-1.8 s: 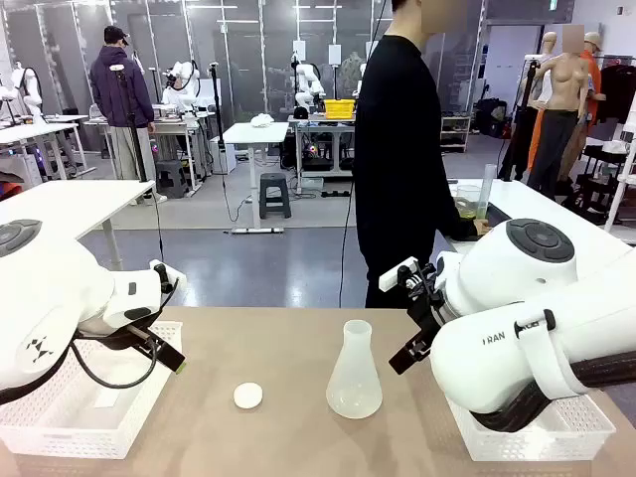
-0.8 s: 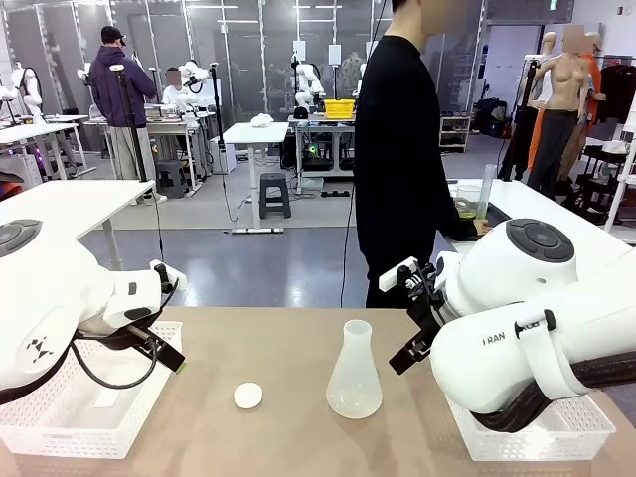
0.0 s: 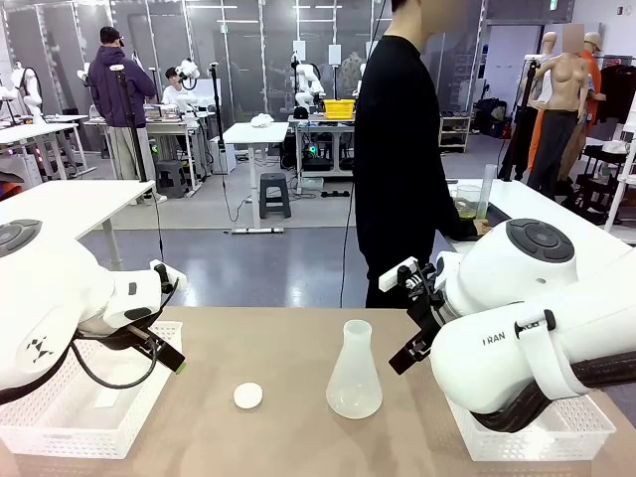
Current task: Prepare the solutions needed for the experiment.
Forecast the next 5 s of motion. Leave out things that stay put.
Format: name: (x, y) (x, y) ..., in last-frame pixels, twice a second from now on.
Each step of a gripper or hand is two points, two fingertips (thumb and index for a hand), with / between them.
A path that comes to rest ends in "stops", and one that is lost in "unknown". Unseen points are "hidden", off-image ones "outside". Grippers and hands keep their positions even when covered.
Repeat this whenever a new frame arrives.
plastic graduated cylinder: (485, 196) (485, 196) (485, 196) (485, 196) (485, 196) hidden (484, 197) (481, 199) (481, 200) (481, 200) (467, 196)
hand on the left: (487, 222)/(493, 230) outside outside outside outside outside (486, 208)/(489, 213) (483, 208)/(487, 212) (483, 208)/(487, 212) (483, 208)/(487, 212) (469, 205)/(473, 211)
robot's left gripper: (180, 368)/(149, 346) (207, 352)/(176, 338) (204, 346)/(174, 333) (213, 309)/(187, 319) (217, 300)/(194, 316) (215, 270)/(205, 302) (210, 264)/(214, 306) (188, 257)/(201, 306) (193, 271)/(201, 318) stops
robot's right gripper: (429, 343)/(396, 367) (427, 329)/(387, 340) (431, 323)/(391, 332) (421, 319)/(381, 318) (413, 317)/(375, 311) (402, 308)/(369, 289) (388, 302)/(374, 263) (380, 317)/(377, 273) (387, 310)/(385, 265) (387, 311)/(385, 264) (408, 313)/(396, 275)

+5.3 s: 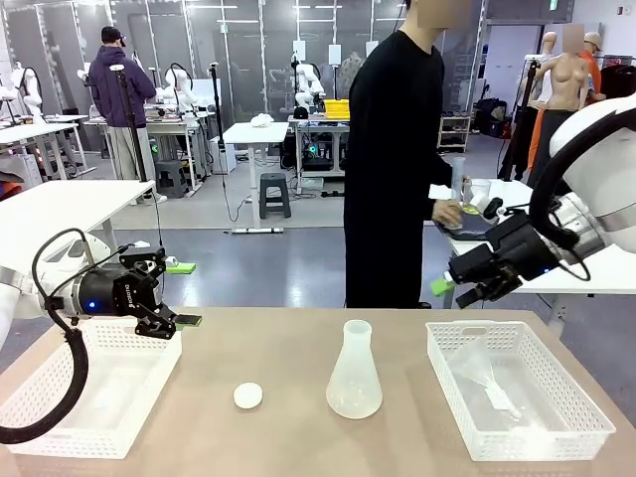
plastic graduated cylinder: (456, 194) (376, 202) (295, 211) (270, 221) (269, 241) (267, 255) (260, 264) (249, 265) (245, 268) (253, 269) (261, 270)
clear plastic beaker: (475, 197) (418, 208) (361, 220) (339, 231) (345, 260) (357, 278) (355, 279) (343, 275) (340, 272) (340, 277) (337, 284)
hand on the left: (458, 203)/(462, 210) (380, 212)/(382, 221) (301, 221)/(301, 233) (278, 232)/(275, 243) (278, 253)/(272, 265) (277, 270)/(270, 283) (271, 279)/(264, 292) (261, 282)/(255, 294) (258, 285)/(253, 295) (265, 287)/(259, 296) (272, 287)/(266, 296)
hand on the right: (467, 180)/(470, 186) (416, 188)/(424, 196) (365, 196)/(379, 207) (346, 205)/(357, 215) (354, 232)/(366, 242) (365, 247)/(378, 256) (361, 247)/(375, 256) (348, 242)/(361, 251) (343, 238)/(355, 246) (345, 242)/(357, 251) (344, 249)/(359, 259)
robot's right gripper: (451, 306)/(429, 288) (470, 303)/(445, 297) (470, 297)/(455, 304) (467, 301)/(475, 317) (472, 297)/(482, 318) (473, 298)/(483, 318) (465, 316)/(491, 335) (463, 338)/(493, 354) (467, 350)/(495, 362) (472, 359)/(487, 364) (480, 363)/(481, 364)

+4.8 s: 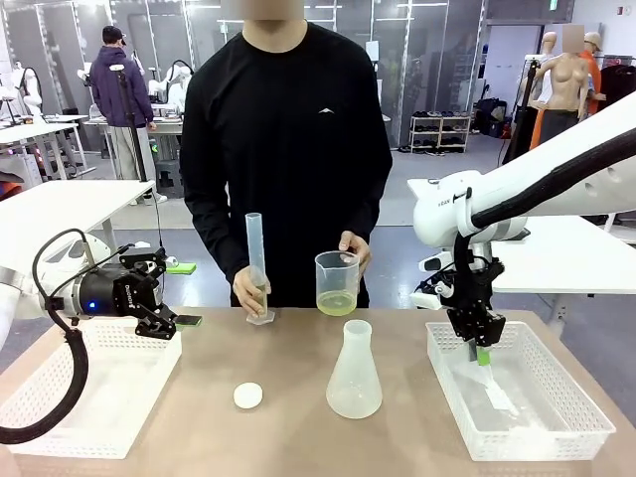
translucent plastic funnel: (478, 371) (480, 355) (488, 320) (505, 275) (520, 264) (519, 265) (519, 265) (446, 279) (390, 282) (358, 275) (352, 272)
plastic graduated cylinder: (257, 269) (267, 271) (275, 271) (280, 271) stops
clear plastic beaker: (337, 283) (337, 284) (342, 285) (350, 283) stops
hand on the left: (268, 286)/(262, 295) (277, 287)/(272, 297) (285, 288)/(280, 298) (291, 287)/(286, 298) stops
hand on the right: (343, 248)/(358, 257) (347, 251)/(361, 260) (352, 252)/(367, 262) (359, 250)/(373, 260) (362, 250)/(376, 260) (363, 250)/(377, 260) (362, 249)/(376, 259) (360, 248)/(374, 258) (361, 248)/(375, 258) outside outside
robot's right gripper: (476, 362)/(482, 364) (482, 359)/(484, 360) (495, 313)/(497, 314) (513, 269)/(514, 271) (531, 268)/(531, 271) (529, 268)/(529, 271) (526, 268)/(527, 271) (460, 285)/(461, 288) (403, 293)/(404, 296) (366, 287)/(367, 290) (362, 284)/(363, 287)

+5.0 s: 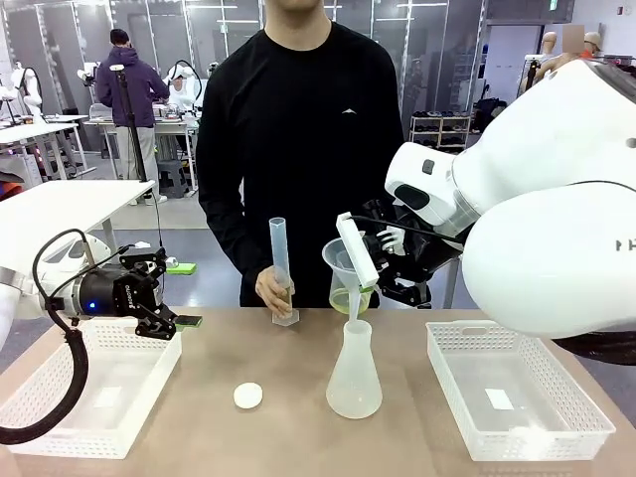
translucent plastic funnel: (352, 272) (353, 263) (359, 277) (365, 288) (363, 300) (359, 312) (358, 318) stops
robot's right gripper: (362, 284)/(363, 287) (362, 274)/(363, 278) (365, 286)/(366, 289) (370, 294)/(372, 297) (365, 309)/(366, 312) (362, 322)/(364, 325) (362, 325)/(366, 335) (357, 311)/(370, 345) (357, 303)/(375, 348) stops

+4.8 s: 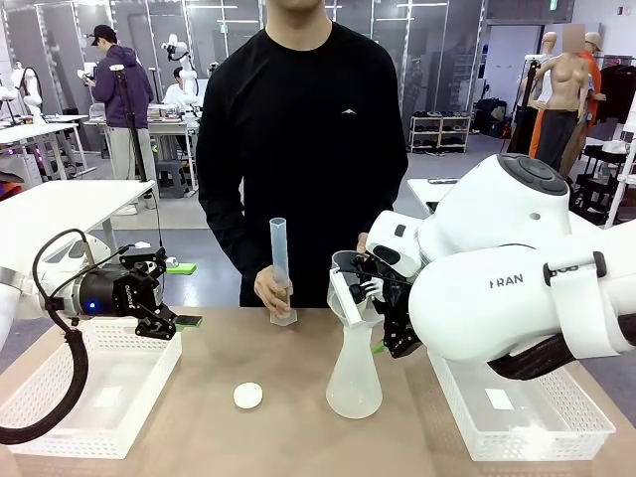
plastic graduated cylinder: (281, 272) (281, 273) (281, 273) (280, 273) (278, 274) (284, 265) (288, 266) stops
clear plastic beaker: (351, 283) (351, 283) (351, 283) (352, 282) (365, 281) (391, 256) (404, 261) (407, 264) stops
hand on the left: (291, 286)/(285, 293) (291, 287)/(285, 294) (291, 287)/(285, 294) (291, 287)/(285, 295) (288, 283)/(280, 296) (275, 261)/(277, 281) (277, 254)/(276, 280) (278, 251)/(274, 278) stops
hand on the right: (361, 250)/(375, 260) (361, 250)/(375, 260) (361, 250)/(375, 260) (361, 249)/(376, 259) (371, 249)/(384, 258) (394, 224)/(412, 226) (403, 228)/(416, 229) (397, 232)/(409, 233) (391, 233)/(404, 234) stops
robot's right gripper: (357, 303)/(375, 348) (358, 257)/(374, 305) (439, 225)/(440, 265) (521, 243)/(506, 272) (522, 243)/(508, 273) (540, 276)/(519, 292) (556, 313)/(535, 293) (527, 322)/(520, 285) (523, 335)/(521, 294) (511, 336)/(517, 291) (505, 328)/(514, 284)

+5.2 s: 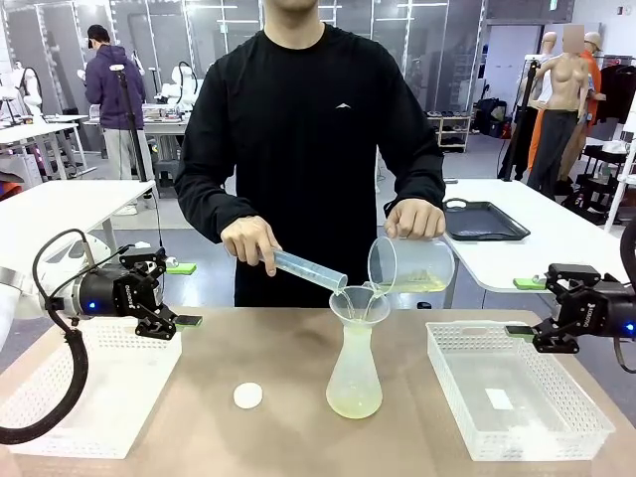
plastic graduated cylinder: (290, 263) (291, 263) (292, 263) (293, 263) (294, 263) (291, 265) (285, 268) (279, 270) (270, 268) (263, 267) (270, 266)
clear plastic beaker: (409, 265) (410, 264) (410, 262) (409, 260) (408, 259) (400, 264) (388, 272) (376, 279) (368, 276) (360, 270) (367, 269)
hand on the left: (278, 248)/(272, 275) (280, 248)/(274, 275) (282, 248)/(274, 275) (283, 248)/(275, 275) (284, 248)/(276, 274) (283, 253)/(276, 277) (282, 263)/(277, 281) (281, 273)/(277, 285) (274, 274)/(271, 283) (268, 272)/(266, 281) (273, 271)/(274, 280)
hand on the right: (392, 235)/(403, 236) (387, 234)/(399, 234) (382, 234)/(393, 232) (376, 232)/(387, 231) (373, 231)/(383, 231) (374, 235)/(384, 236) (375, 241)/(387, 244) (377, 248)/(390, 253) (375, 244)/(386, 250) (365, 238)/(377, 244) (369, 239)/(380, 245)

